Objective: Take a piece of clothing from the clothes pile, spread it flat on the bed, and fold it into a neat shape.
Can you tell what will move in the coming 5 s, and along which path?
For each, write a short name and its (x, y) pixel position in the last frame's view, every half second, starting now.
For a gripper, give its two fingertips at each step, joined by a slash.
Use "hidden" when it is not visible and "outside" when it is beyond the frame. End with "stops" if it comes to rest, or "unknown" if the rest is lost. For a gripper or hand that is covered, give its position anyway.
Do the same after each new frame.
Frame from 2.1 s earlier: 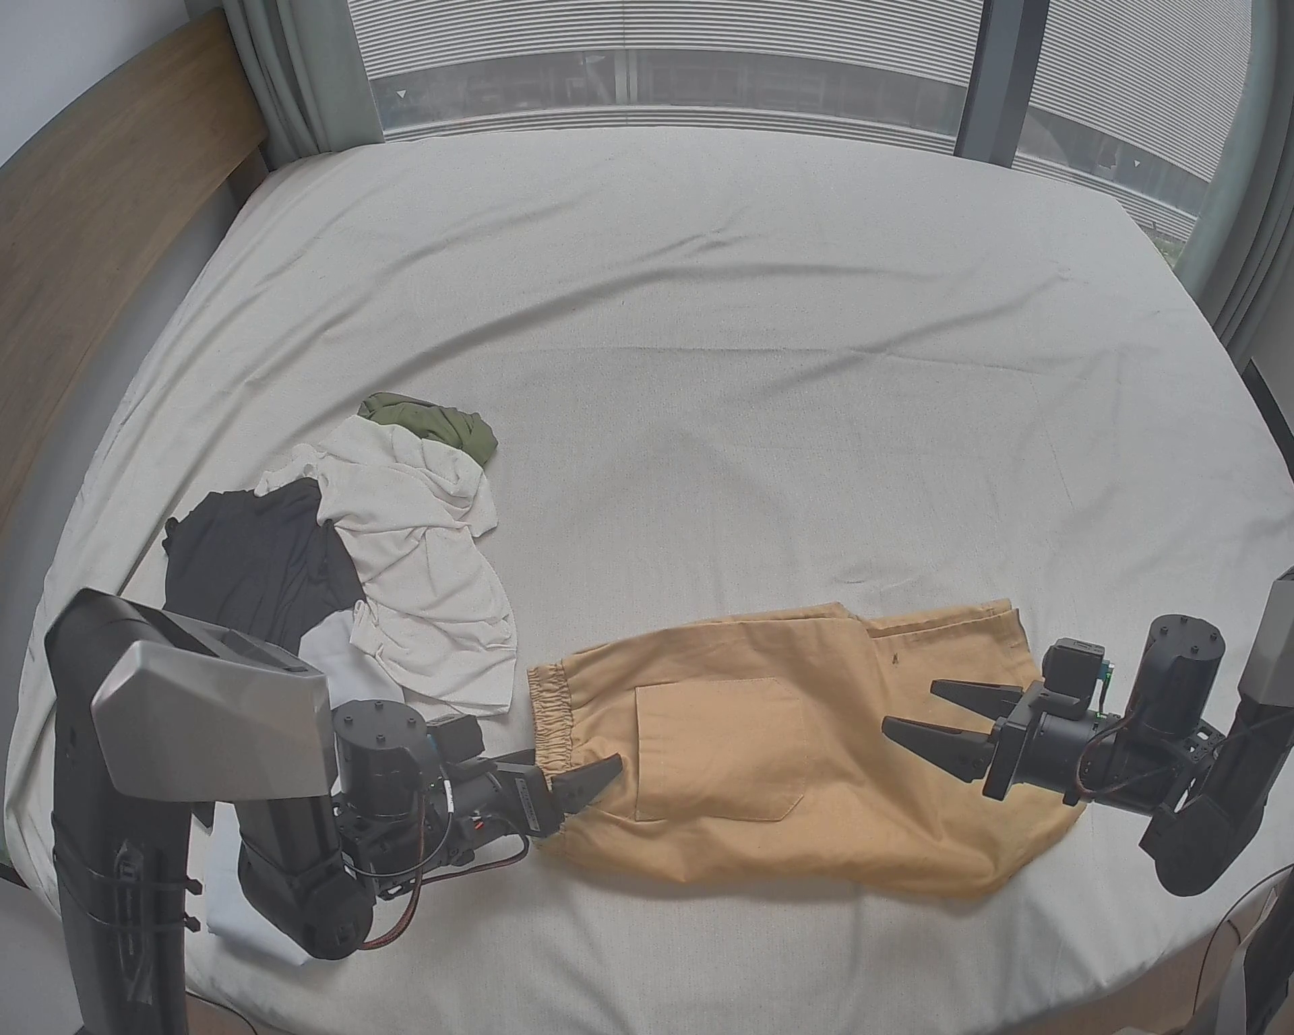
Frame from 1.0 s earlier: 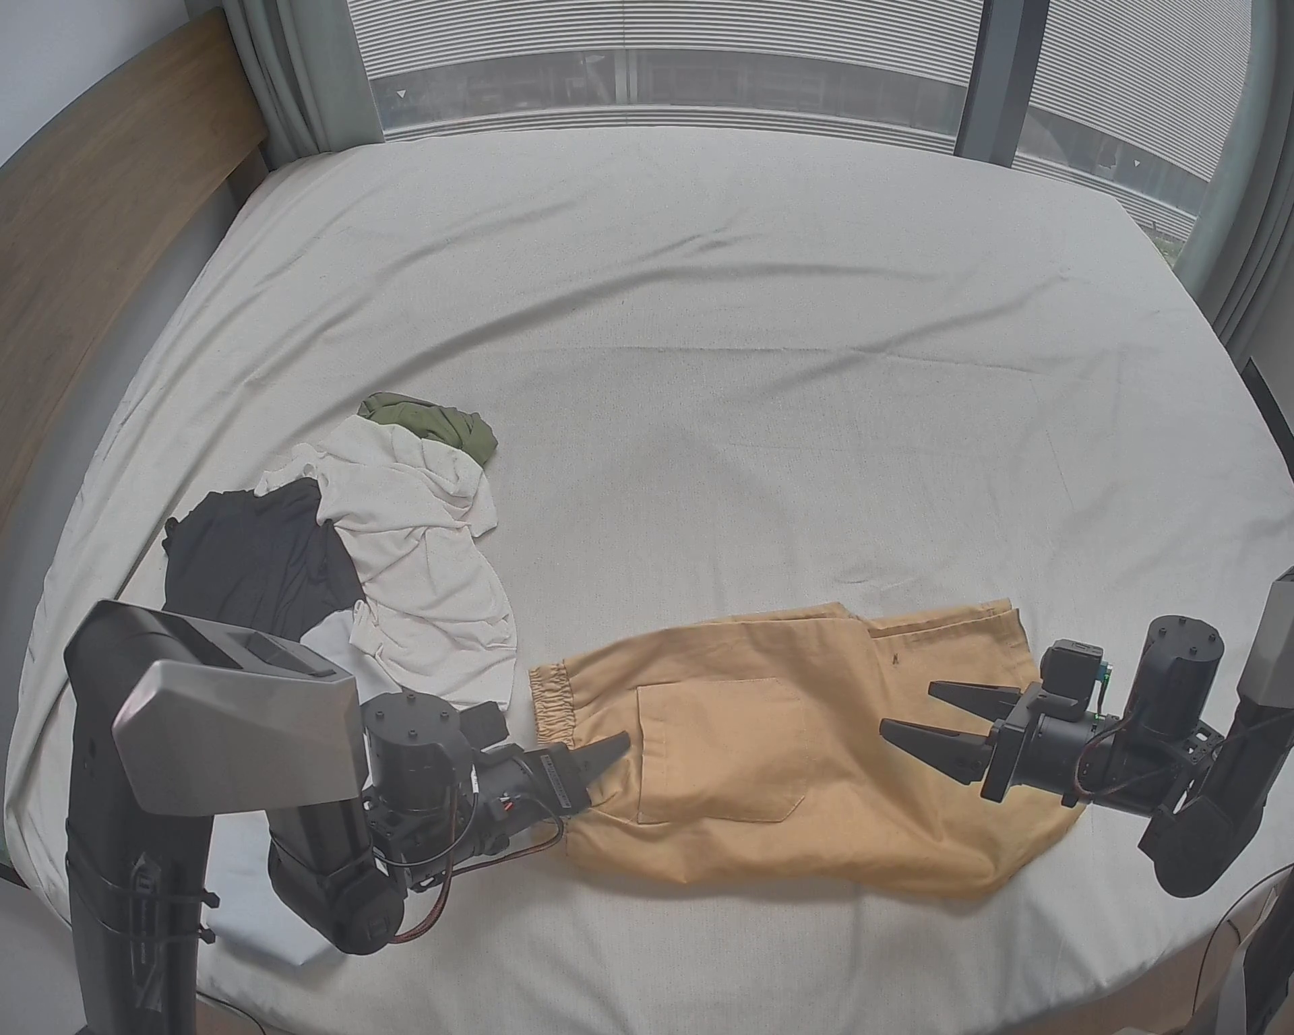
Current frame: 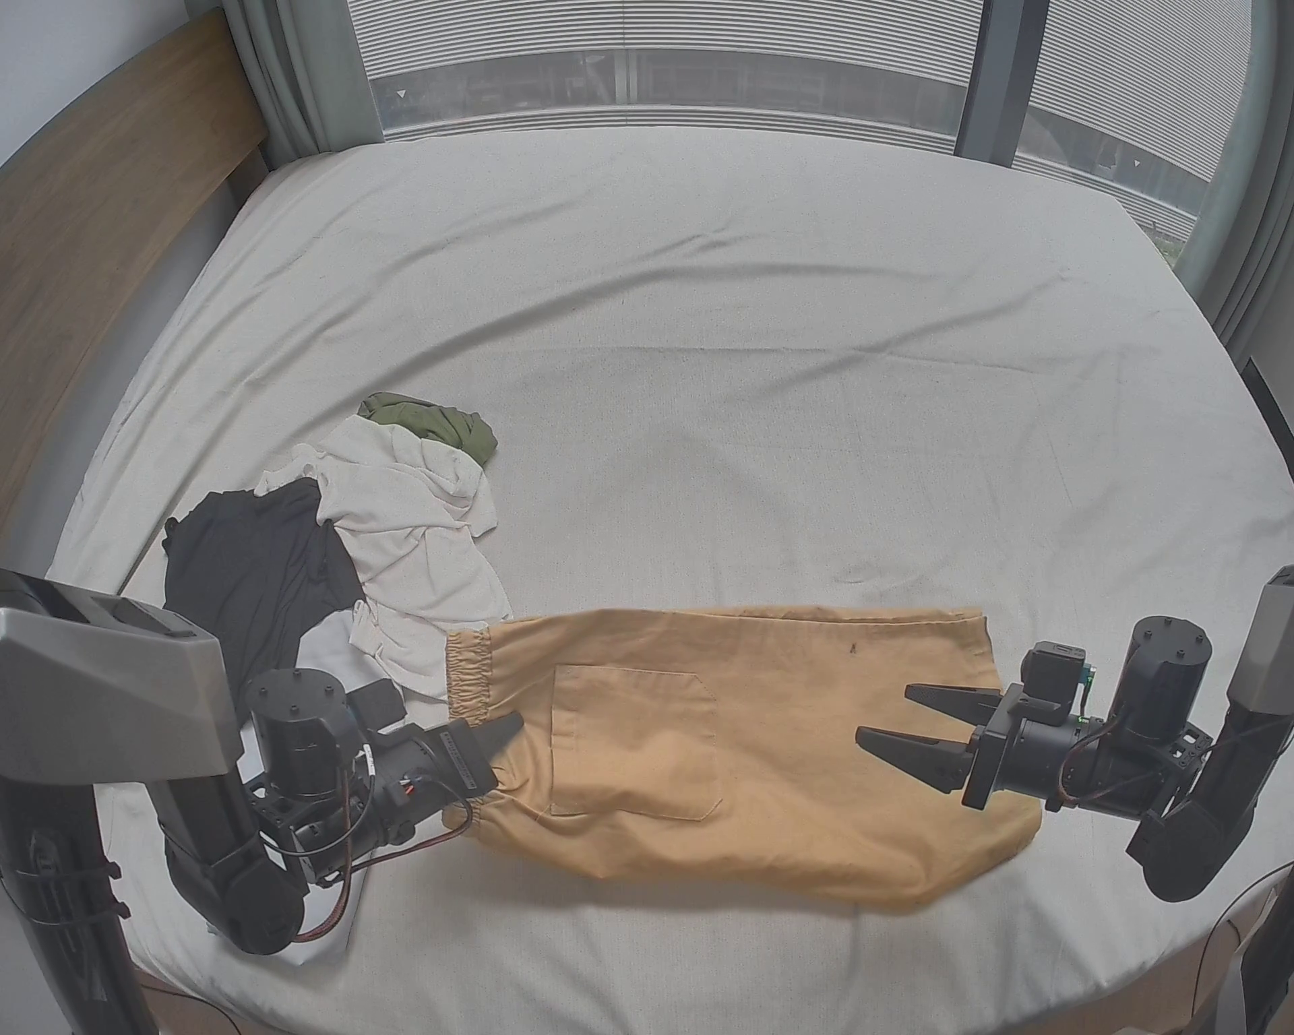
tan shorts: (752, 750) (710, 748) (671, 744) (699, 743) (735, 740) (773, 741) (803, 743) (815, 749) (817, 752) stops
robot's left gripper: (503, 719)/(512, 716) (454, 710)/(463, 707) (419, 702)/(426, 699) (508, 699)/(516, 697) (602, 689)/(612, 687) (691, 683)/(701, 681) (782, 690)/(793, 687) (832, 731)/(843, 729) (853, 723)/(864, 720) (822, 723)/(894, 709) (790, 709)/(882, 693)
robot's right gripper: (862, 727)/(911, 684) (863, 726)/(912, 684) (864, 728)/(913, 686) (865, 727)/(913, 685) (869, 723)/(917, 682) (916, 663)/(956, 630) (974, 585)/(1004, 561) (988, 566)/(1015, 543) stops

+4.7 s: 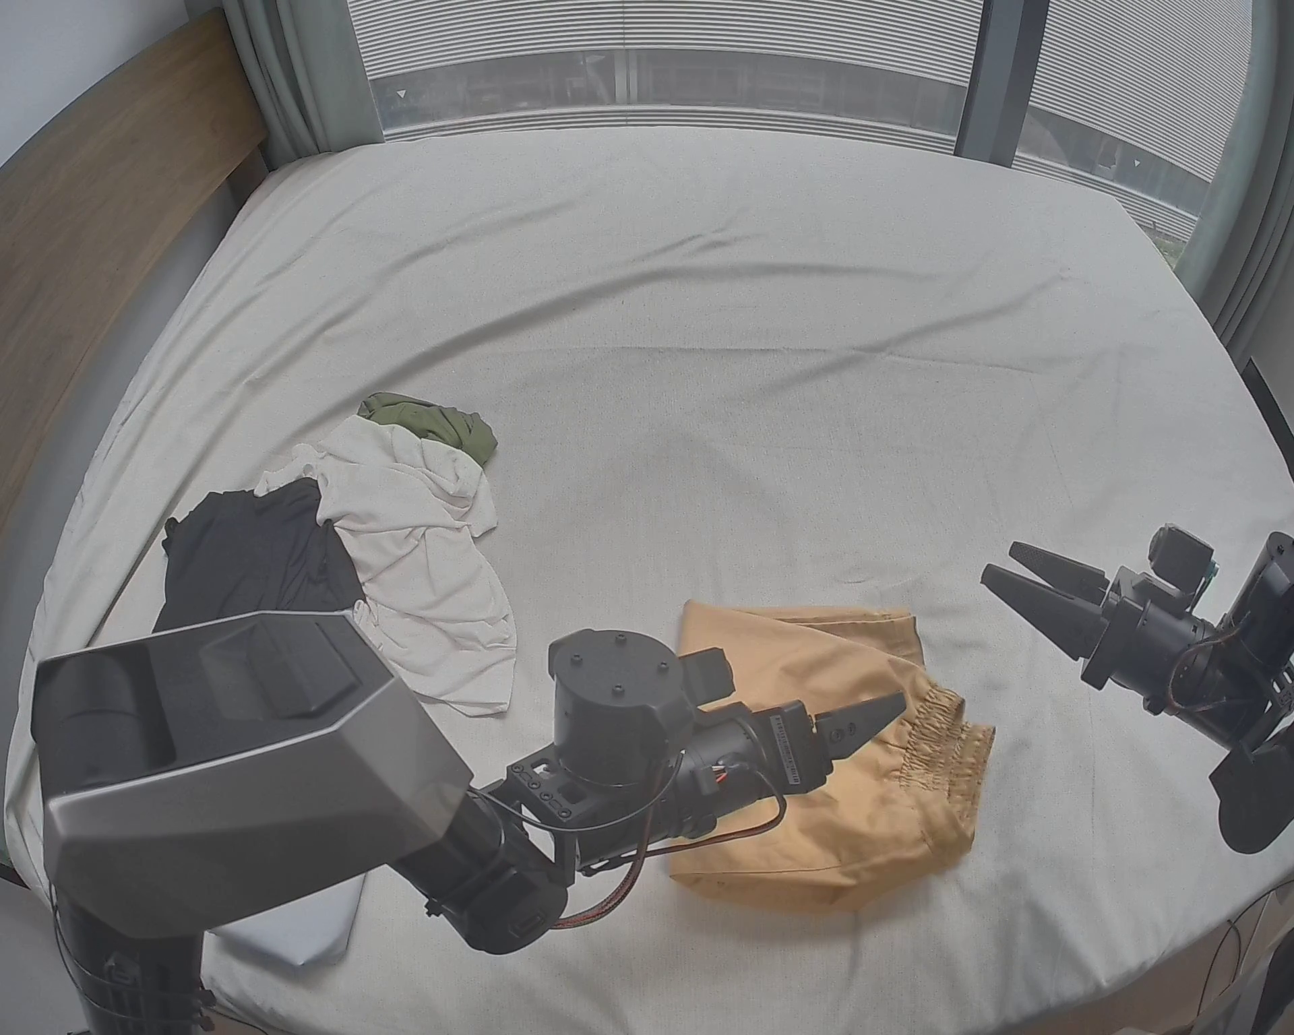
robot's left gripper: (809, 717)/(899, 699) (749, 705)/(845, 693) (580, 679)/(669, 667) (526, 675)/(611, 665) (527, 689)/(613, 681) (528, 696)/(613, 689) (527, 699)/(612, 693) (533, 699)/(618, 694) (535, 702)/(620, 698) (532, 697)/(617, 693) (531, 688)/(616, 683)
robot's right gripper: (992, 565)/(1018, 542) (990, 579)/(1017, 555) (977, 645)/(1017, 618) (971, 723)/(1017, 702) (948, 782)/(994, 766) (928, 803)/(975, 787) (923, 792)/(967, 784) (924, 784)/(963, 779) (880, 807)/(920, 799) (860, 821)/(899, 811) (874, 822)/(882, 819)

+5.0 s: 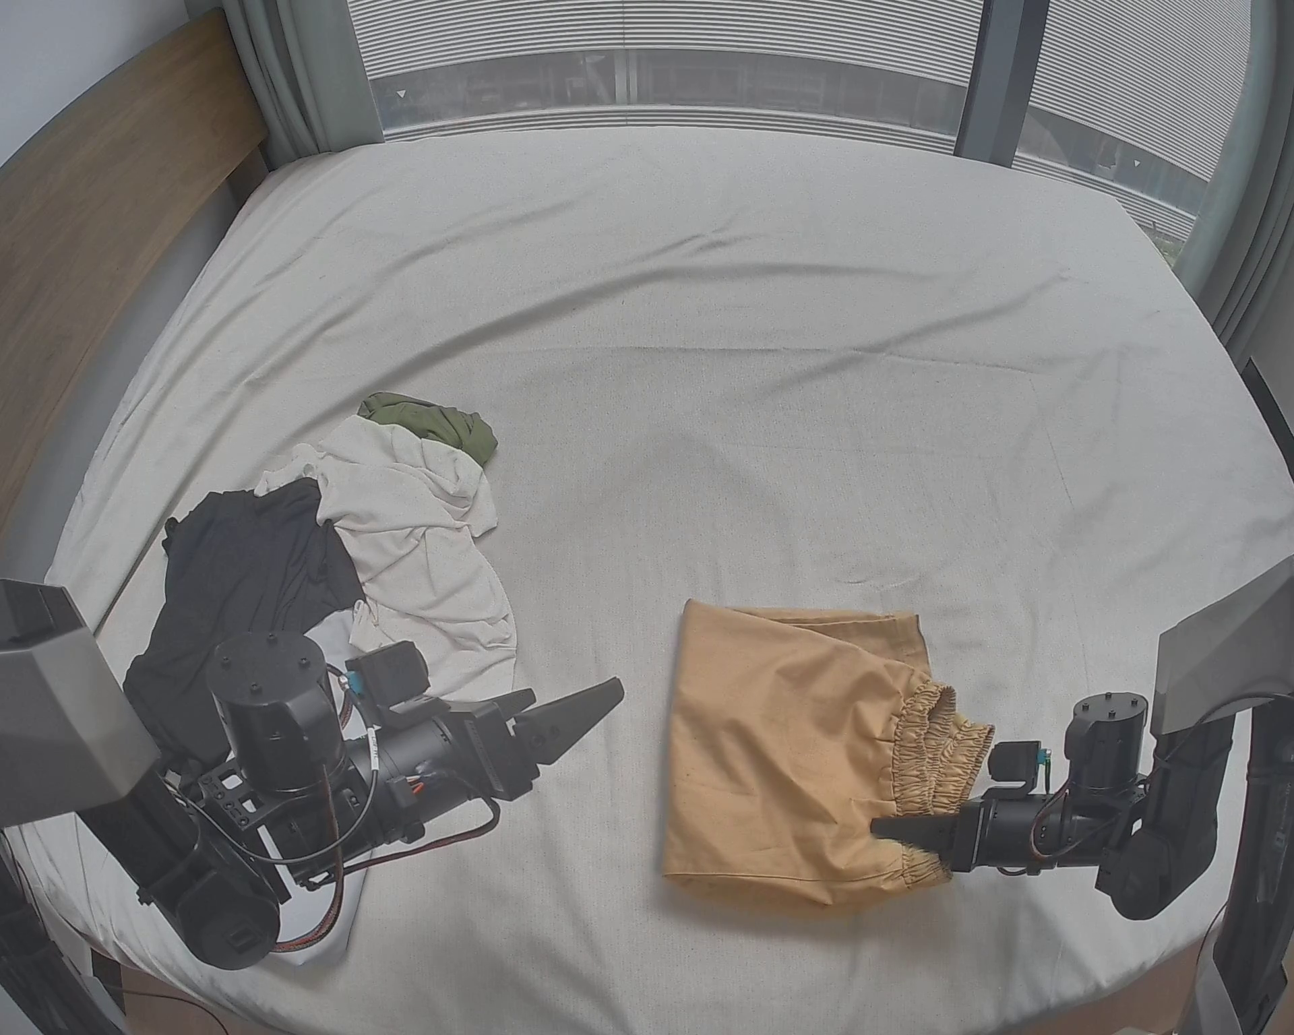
tan shorts: (817, 758) (823, 716) (829, 673) (835, 631) (806, 523) (771, 461) (743, 392) (727, 396) (713, 419) (710, 433) (713, 439)
robot's left gripper: (531, 688)/(616, 683) (528, 658)/(611, 652) (515, 648)/(596, 641) (477, 615)/(562, 619) (438, 591)/(534, 616) (433, 587)/(530, 612) (433, 589)/(530, 614) (432, 595)/(528, 619) (427, 603)/(521, 625) (423, 597)/(515, 614) (415, 589)/(508, 606)
robot's right gripper: (874, 822)/(882, 819) (881, 775)/(886, 773) (907, 714)/(908, 713) (900, 600)/(899, 599) (864, 456)/(865, 462) (815, 396)/(819, 404) (786, 320)/(792, 331) (756, 293)/(764, 303) (734, 356)/(743, 364) (735, 428)/(745, 435) (724, 413)/(767, 439)

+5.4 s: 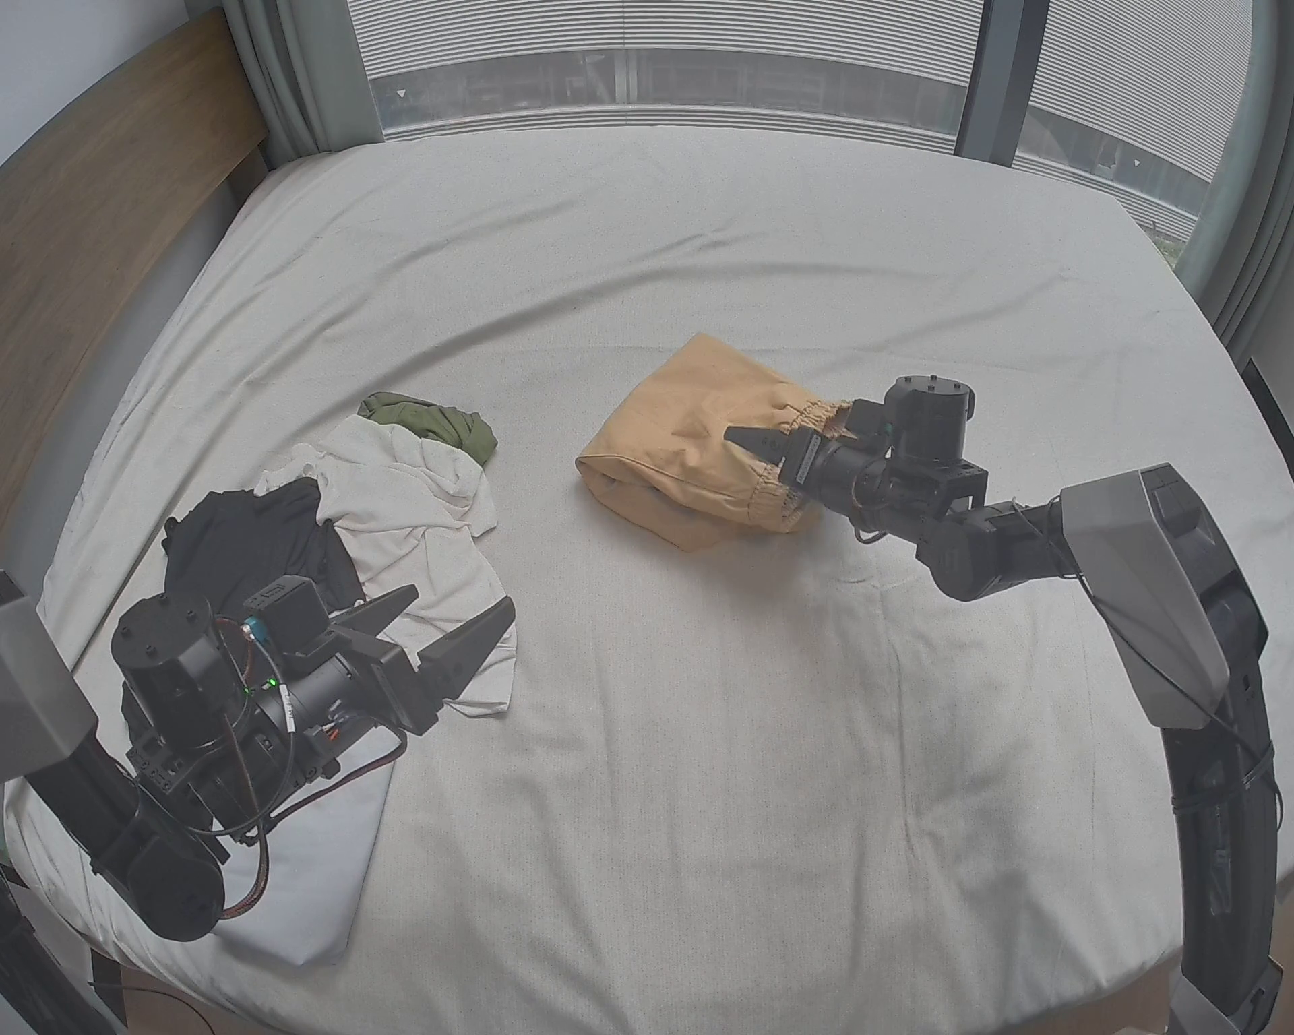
robot's left gripper: (414, 589)/(507, 606) (416, 600)/(509, 617) (430, 604)/(523, 623) (407, 597)/(500, 642) (317, 704)/(400, 769) (209, 750)/(284, 791) (132, 832)/(189, 890) (99, 870)/(177, 943) (62, 860)/(148, 920) stops
robot's right gripper: (733, 437)/(793, 468) (805, 520)/(872, 546) (922, 469)/(981, 501) (1067, 511)/(1100, 518) (1154, 615)/(1169, 592) (1226, 716)/(1240, 670) (1225, 852)/(1251, 791) (1207, 880)/(1255, 825) (1235, 848)/outside (1237, 847)/outside (1229, 856)/outside

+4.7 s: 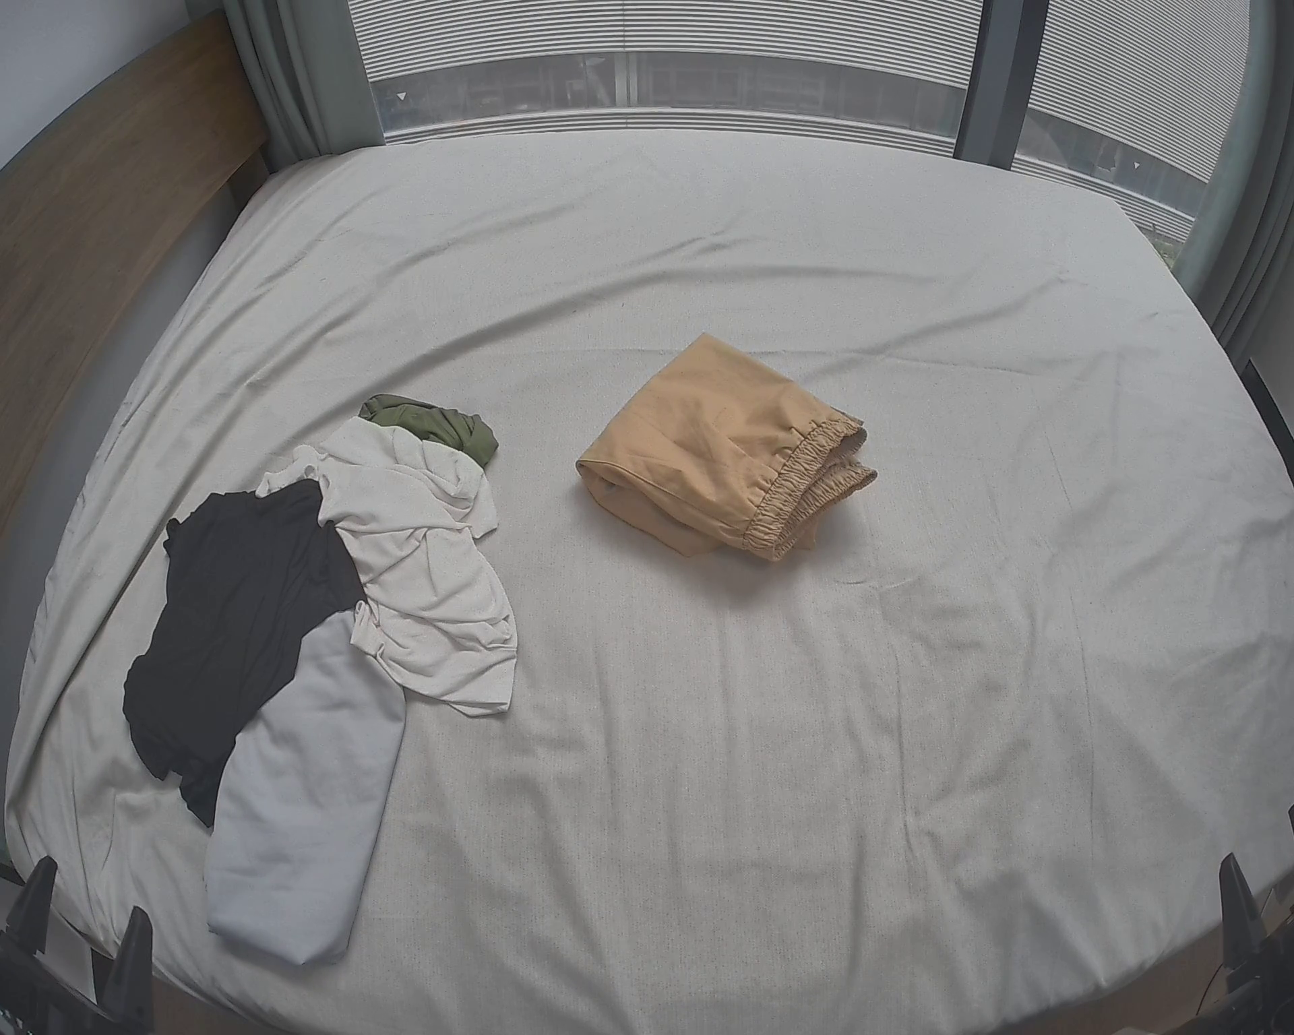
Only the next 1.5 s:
robot's left gripper: (48, 857)/(133, 905) (72, 867)/(159, 931) (33, 850)/(133, 905) (38, 854)/(129, 901)

